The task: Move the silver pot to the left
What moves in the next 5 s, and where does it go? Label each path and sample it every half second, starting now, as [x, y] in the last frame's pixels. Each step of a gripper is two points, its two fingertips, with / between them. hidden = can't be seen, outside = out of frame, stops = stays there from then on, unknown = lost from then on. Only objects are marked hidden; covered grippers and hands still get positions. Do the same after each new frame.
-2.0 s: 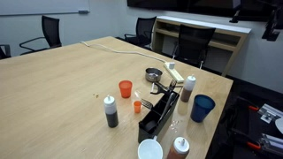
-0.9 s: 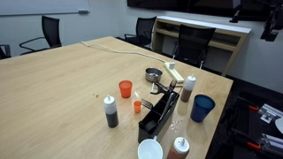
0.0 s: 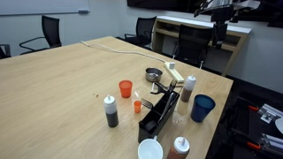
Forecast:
gripper: [214, 45]/[218, 49] [213, 45]/[217, 49] [199, 48]/[201, 53] [182, 51]/[180, 57] [180, 51]/[178, 57] [178, 54]/[174, 59] [168, 61]/[161, 64] [167, 61]/[160, 64] [167, 67]/[158, 68] [166, 73]/[157, 74] [164, 74]/[155, 75]

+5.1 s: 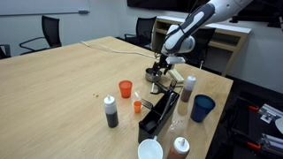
silver pot: [153, 75] [153, 75] [152, 76] [153, 75] [152, 75] [149, 75] [148, 81] [146, 86] [145, 92] stops
gripper: [164, 74]/[155, 75] [162, 77]/[157, 78] [158, 78]/[158, 78] [160, 76]/[159, 76] [159, 70]/[158, 70] [153, 75]/[153, 75] [150, 80]/[150, 81] [145, 85]/[145, 86] [143, 88]/[143, 88] [141, 84]/[143, 89] [141, 83]/[143, 89]

